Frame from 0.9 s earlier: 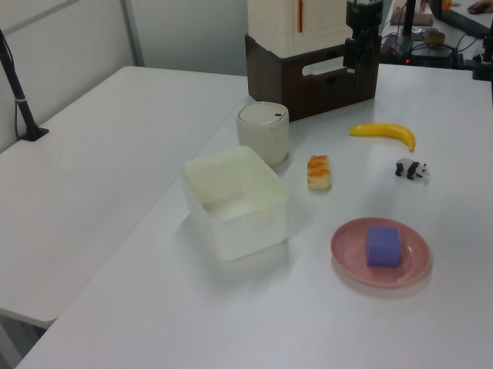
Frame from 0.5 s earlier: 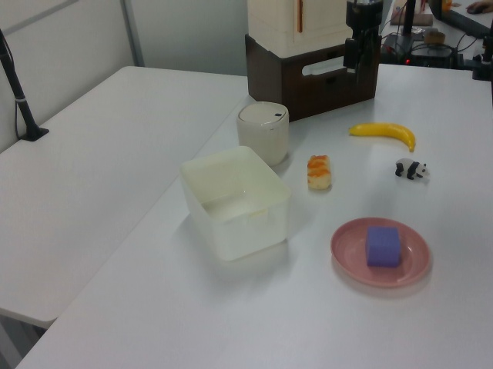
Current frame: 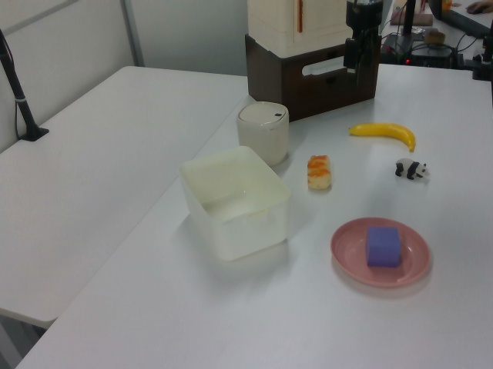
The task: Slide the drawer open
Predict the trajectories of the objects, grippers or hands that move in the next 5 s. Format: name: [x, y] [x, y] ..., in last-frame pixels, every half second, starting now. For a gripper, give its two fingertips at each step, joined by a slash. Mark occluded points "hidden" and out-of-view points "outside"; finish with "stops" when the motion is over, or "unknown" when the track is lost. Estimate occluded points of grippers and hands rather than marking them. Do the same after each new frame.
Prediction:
gripper: [365, 64]/[352, 80] [363, 65]/[360, 81] [358, 67]/[372, 81] [347, 59]/[362, 77] [336, 60]/[349, 84] [334, 63]/[344, 84] [335, 61]/[343, 78] [334, 63]/[340, 75] [334, 65]/[337, 72] [335, 67]/[336, 70] [345, 74]/[347, 78]

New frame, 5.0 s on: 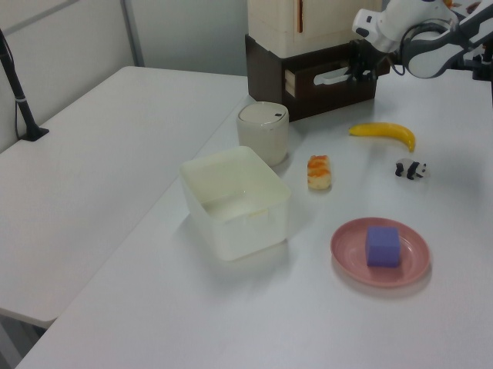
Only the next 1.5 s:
gripper: [346, 75]/[348, 79] [351, 80]/[354, 85] [345, 76]/[355, 96] [346, 76]/[352, 95]

